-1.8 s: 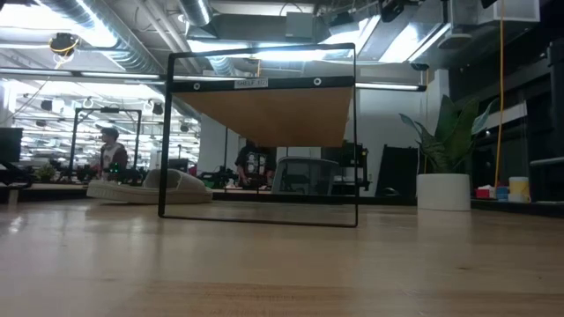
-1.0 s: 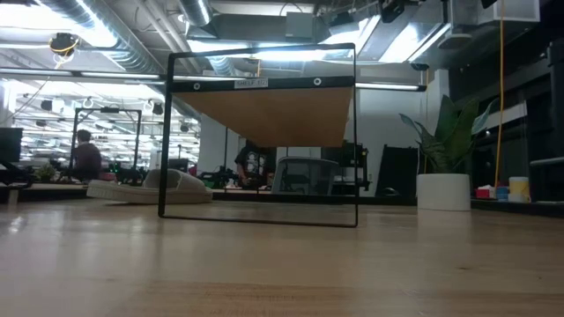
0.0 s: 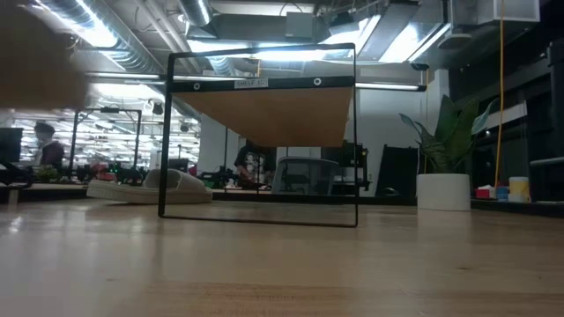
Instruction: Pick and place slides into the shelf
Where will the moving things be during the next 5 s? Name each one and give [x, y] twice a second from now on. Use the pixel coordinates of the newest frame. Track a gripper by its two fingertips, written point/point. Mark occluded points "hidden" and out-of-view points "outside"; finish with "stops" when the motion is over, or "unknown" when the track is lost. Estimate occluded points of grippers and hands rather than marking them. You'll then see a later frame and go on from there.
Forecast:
beige slide sandal: [26, 56] hidden hidden hidden [266, 11] [274, 12] [286, 13] [299, 15] [302, 21] [310, 34] [311, 45]
robot's left gripper: outside outside outside outside outside outside outside outside outside [306, 9]/[306, 9] [314, 11]/[314, 11]

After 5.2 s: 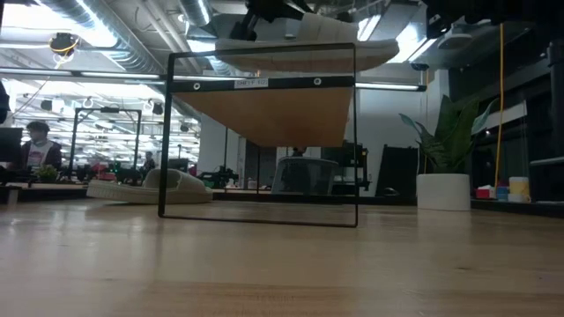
beige slide sandal: [308, 48] [303, 44] [297, 39] [296, 54] [308, 48] [304, 56] [300, 60] [295, 65] [291, 68] [296, 72] [308, 79]
robot's left gripper: [312, 15]/[312, 15] [312, 14]/[312, 14] [299, 11]/[299, 11] [305, 18]/[305, 18] [304, 14]/[304, 14] [297, 26]/[297, 26] [289, 44]/[289, 44] [289, 45]/[289, 45] [293, 35]/[293, 35] [293, 50]/[293, 50] [301, 50]/[301, 50]

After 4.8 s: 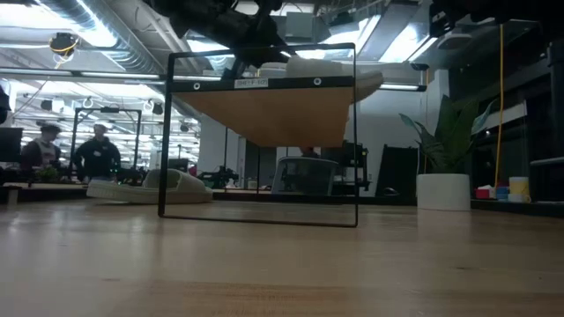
beige slide sandal: [308, 79] [308, 78] [310, 83] [311, 86] [311, 88] [312, 90] [313, 92] [312, 93] [308, 94] stops
robot's left gripper: [298, 56]/[298, 56] [299, 51]/[299, 51] [302, 60]/[302, 60] [302, 62]/[302, 62] [302, 63]/[302, 62] [299, 70]/[304, 58] [297, 72]/[304, 56] [297, 68]/[303, 52] [282, 72]/[290, 56] [262, 46]/[268, 29] [221, 59]/[229, 45]

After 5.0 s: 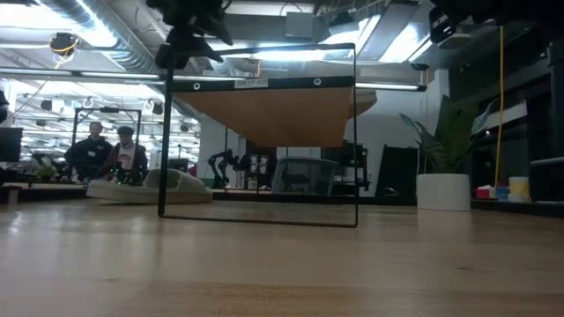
robot's left gripper: [221, 59]/[229, 45] [186, 76]/[187, 75] [193, 94]/[193, 94] [209, 93]/[209, 93] [201, 90]/[201, 90] [177, 77]/[177, 77] [173, 63]/[173, 63] [165, 83]/[165, 83] [163, 118]/[163, 118] [166, 118]/[165, 120] [168, 117]/[166, 120]

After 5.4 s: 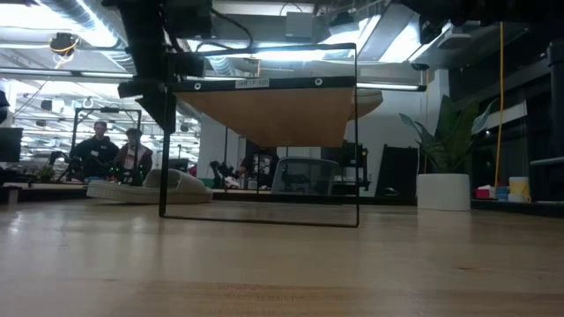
beige slide sandal: [153, 189] [153, 189] [153, 189] [153, 189] [153, 189] [154, 189] [156, 189] [157, 189] [159, 189] [168, 188] [167, 187]
robot's left gripper: [174, 129]/[172, 131] [175, 146]/[171, 151] [175, 147]/[169, 153] [176, 149]/[171, 154] [159, 158]/[151, 166] [171, 156]/[165, 164] [178, 157]/[174, 165] [173, 165]/[169, 174] [178, 163]/[175, 172] [182, 167]/[181, 170] [178, 167]/[178, 167]
robot's right gripper: outside outside outside outside [386, 7]/[386, 7] [376, 12]/[376, 12] [377, 10]/[377, 10] stops

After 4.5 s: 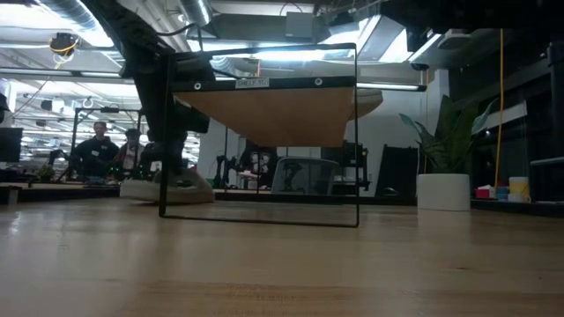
beige slide sandal: [168, 188] [167, 187] [167, 143] [167, 88] [179, 40] [204, 10] [221, 1] [242, 3] [271, 11] [279, 13] [280, 14]
robot's left gripper: [182, 167]/[181, 170] [178, 167]/[178, 167] [175, 139]/[175, 139] [172, 81]/[172, 81] [194, 16]/[194, 16] outside outside outside outside outside outside
robot's right gripper: [377, 6]/[376, 6] [377, 6]/[376, 6] [376, 6]/[376, 6] [376, 2]/[376, 3] outside outside stops

